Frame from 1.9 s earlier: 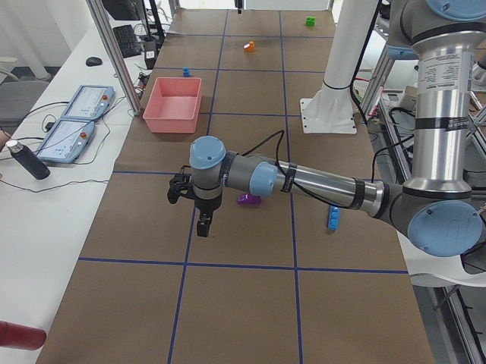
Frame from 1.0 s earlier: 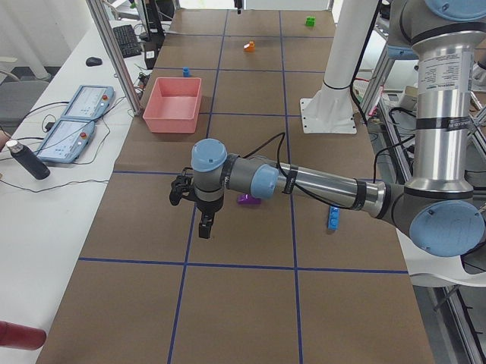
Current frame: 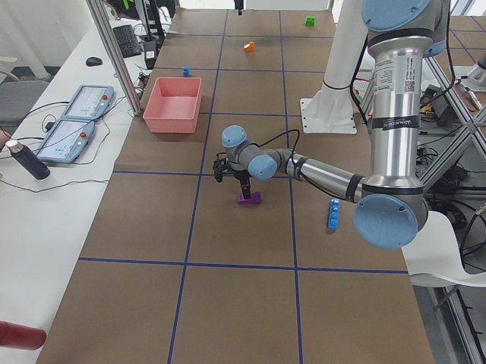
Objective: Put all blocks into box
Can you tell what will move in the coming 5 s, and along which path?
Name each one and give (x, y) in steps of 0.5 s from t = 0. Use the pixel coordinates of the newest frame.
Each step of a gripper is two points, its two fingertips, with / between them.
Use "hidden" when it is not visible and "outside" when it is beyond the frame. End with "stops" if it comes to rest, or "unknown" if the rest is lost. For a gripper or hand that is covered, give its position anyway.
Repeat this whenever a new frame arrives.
purple block: (249, 199) (249, 199) (244, 186) (230, 153) (215, 119) (200, 100) (187, 91) (181, 104) (178, 112) (180, 113) (182, 113)
orange block: (249, 47) (249, 47) (249, 47) (249, 47) (249, 47) (249, 47) (247, 46) (240, 43) (227, 48) (202, 66) (180, 82)
robot's left gripper: (248, 198)/(246, 181) (255, 205)/(253, 189) (255, 199)/(255, 192) (245, 160)/(244, 154) (222, 120)/(221, 115) (207, 98)/(205, 93) (191, 90)/(190, 85) (183, 96)/(181, 91) (181, 95)/(177, 82) (194, 112)/(190, 96) (215, 138)/(213, 121)
robot's right gripper: (241, 15)/(237, 9) (241, 16)/(237, 10) (242, 19)/(238, 14) (243, 31)/(242, 26) (249, 44)/(249, 38) (253, 51)/(252, 44) (252, 52)/(251, 47) (248, 46)/(248, 44) (228, 44)/(229, 42) (194, 63)/(197, 61) (178, 87)/(182, 85)

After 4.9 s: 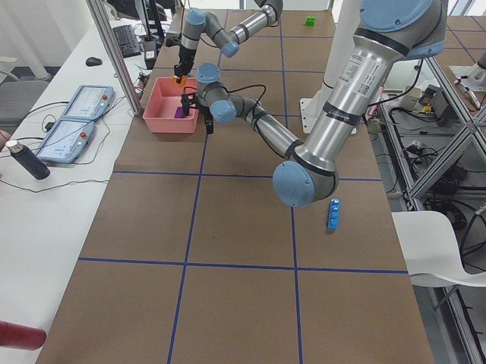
orange block: (181, 80) (177, 89) (174, 98) stops
long blue block: (333, 215) (333, 215) (333, 215) (333, 215) (333, 215) (333, 215) (333, 215) (333, 213) (333, 211) (321, 193) (300, 163)
robot's left gripper: (211, 135)/(209, 118) (246, 156)/(242, 138) (279, 175)/(270, 160) (306, 192)/(290, 179) (327, 205)/(307, 197) (339, 210)/(318, 204) (346, 211)/(326, 205) (348, 215)/(330, 211) (342, 213)/(334, 211) (336, 195)/(328, 193) (314, 161)/(307, 158)
robot's right gripper: (179, 85)/(183, 83) (175, 91)/(184, 87) (170, 84)/(182, 81) (164, 71)/(176, 69) (159, 61)/(171, 59) (159, 57)/(171, 56) (159, 55)/(171, 54) (158, 50)/(170, 49) (167, 33)/(178, 34) (185, 23)/(194, 23) (211, 19)/(217, 18)

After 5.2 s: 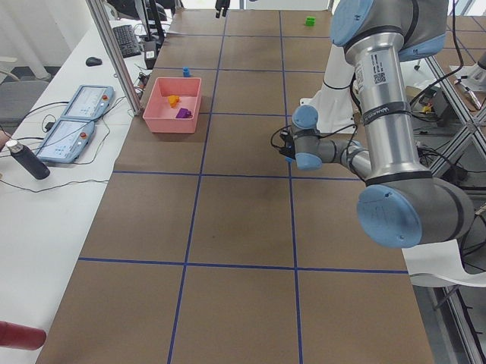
long blue block: (292, 152) (255, 118) (214, 93) (183, 80) (177, 100) (173, 106) stops
green block: (310, 21) (310, 21) (310, 21) (310, 21) (310, 21) (310, 21) (310, 21) (309, 21) (308, 22) (292, 24) (254, 31)
robot's left gripper: (298, 147)/(291, 144) (261, 114)/(254, 111) (221, 93)/(215, 89) (184, 77)/(179, 73) (174, 87)/(170, 82) (177, 83)/(167, 70) (192, 88)/(186, 74) (202, 117)/(203, 103) (202, 150)/(208, 134) (205, 185)/(216, 168) (220, 207)/(233, 189)
robot's right gripper: (218, 19)/(224, 17) (227, 20)/(232, 17) (253, 19)/(255, 14) (281, 16)/(282, 10) (297, 16)/(297, 9) (305, 18)/(305, 12) (310, 20)/(310, 14) (311, 21)/(311, 16) (310, 22)/(311, 20) (295, 21)/(295, 19) (247, 15)/(248, 13)

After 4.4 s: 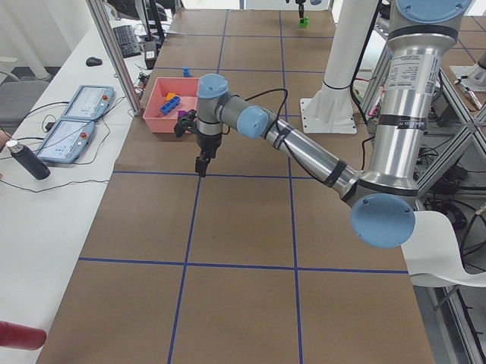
green block: (303, 23) (264, 29) (226, 35) (197, 46) (195, 69) (193, 93) (191, 110) stops
small blue block: (186, 73) (186, 73) (186, 73) (186, 73) (186, 73) (186, 73) (186, 73) (185, 72) (182, 70) (179, 68) (176, 67)
robot's left gripper: (202, 176)/(212, 159) (216, 202)/(228, 184) (230, 220)/(241, 198) (239, 230)/(247, 206) (240, 229)/(248, 205) (239, 229)/(248, 205) (240, 229)/(248, 204) (240, 228)/(248, 203) (241, 227)/(250, 202) (246, 225)/(254, 201) (249, 225)/(257, 200)
robot's right gripper: (303, 22)/(303, 20) (261, 17)/(261, 15) (217, 22)/(217, 20) (191, 48)/(193, 46) (179, 80)/(181, 77) (171, 79)/(179, 72) (175, 66)/(181, 59) (185, 75)/(189, 67) (189, 76)/(192, 67) (189, 75)/(190, 72) (176, 67)/(177, 64)

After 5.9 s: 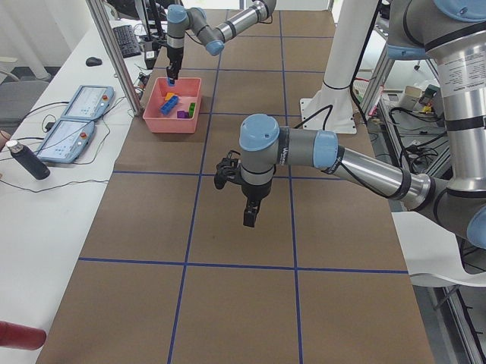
small blue block: (171, 80) (173, 90) (176, 99) (178, 106) stops
robot's left gripper: (251, 225)/(258, 200) (250, 225)/(258, 201) (245, 222)/(253, 198) (242, 223)/(251, 199) (241, 226)/(249, 202) (240, 236)/(246, 211) (236, 242)/(242, 216) (235, 240)/(240, 213) (235, 237)/(240, 210) (235, 241)/(240, 214) (233, 243)/(238, 216)
robot's right gripper: (174, 84)/(177, 80) (193, 75)/(198, 68) (221, 43)/(226, 38) (236, 13)/(237, 7) (258, 1)/outside (262, 0)/outside (261, 0)/outside (260, 0)/outside stops

